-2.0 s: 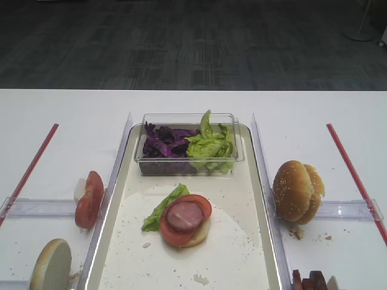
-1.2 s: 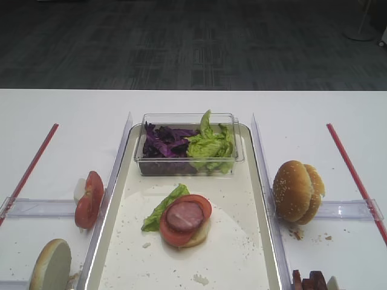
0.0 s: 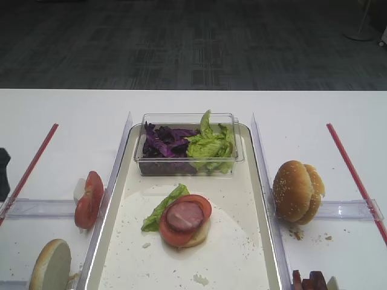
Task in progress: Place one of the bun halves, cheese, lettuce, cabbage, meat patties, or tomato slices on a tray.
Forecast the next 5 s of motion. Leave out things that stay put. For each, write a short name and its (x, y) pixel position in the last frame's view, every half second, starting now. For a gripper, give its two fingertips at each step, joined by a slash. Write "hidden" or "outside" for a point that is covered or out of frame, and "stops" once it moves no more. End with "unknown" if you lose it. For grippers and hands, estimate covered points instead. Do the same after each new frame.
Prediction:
black robot gripper: (0, 201)/(3, 201) (2, 159)/(44, 159) (20, 129)/(69, 129) (55, 126)/(101, 129) (94, 131)/(137, 137) (133, 136)/(173, 145) (146, 141)/(182, 149) (148, 146)/(182, 152) (149, 155)/(180, 160) (151, 159)/(177, 163) (158, 159)/(170, 161)

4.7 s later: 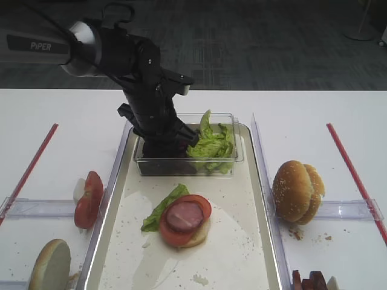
purple cabbage piece: (166, 147) (167, 149) (166, 142) (164, 129) (162, 123) (160, 123) (137, 136) (132, 149) (139, 162) (146, 175) (167, 192)
black robot gripper: (152, 159)/(176, 163) (161, 159)/(166, 160) (160, 150)/(165, 151) (158, 134)/(163, 135) (157, 127)/(161, 127) (155, 127)/(159, 127) (130, 139)/(135, 140) (125, 152)/(130, 153) (131, 164)/(136, 165) (139, 176)/(145, 177) (160, 192)/(165, 194)

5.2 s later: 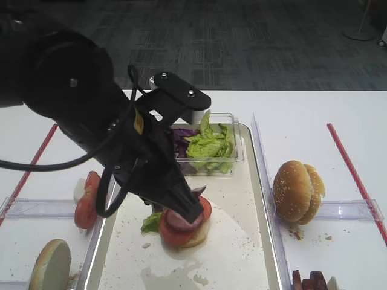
purple cabbage piece: (174, 197) (180, 204) (183, 205) (184, 204) (183, 208) (182, 207) (181, 205) hidden hidden hidden (180, 201)
black robot gripper: (166, 198)/(172, 199) (174, 205)/(179, 206) (176, 207)/(182, 208) (177, 206)/(183, 208) (177, 210)/(183, 211) (174, 210)/(186, 213) (163, 206)/(197, 217) (160, 197)/(205, 212) (160, 191)/(207, 206) stops

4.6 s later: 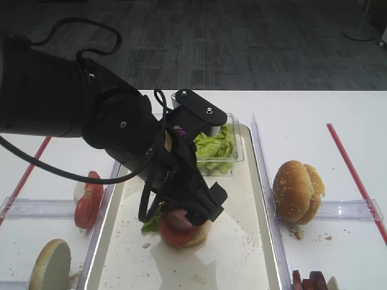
black robot gripper: (160, 190)/(207, 205) (158, 188)/(205, 202) (115, 169)/(163, 180) (72, 150)/(121, 157) (38, 146)/(86, 151) (6, 145)/(53, 150) (0, 154)/(42, 158) (0, 171)/(28, 175) outside outside outside

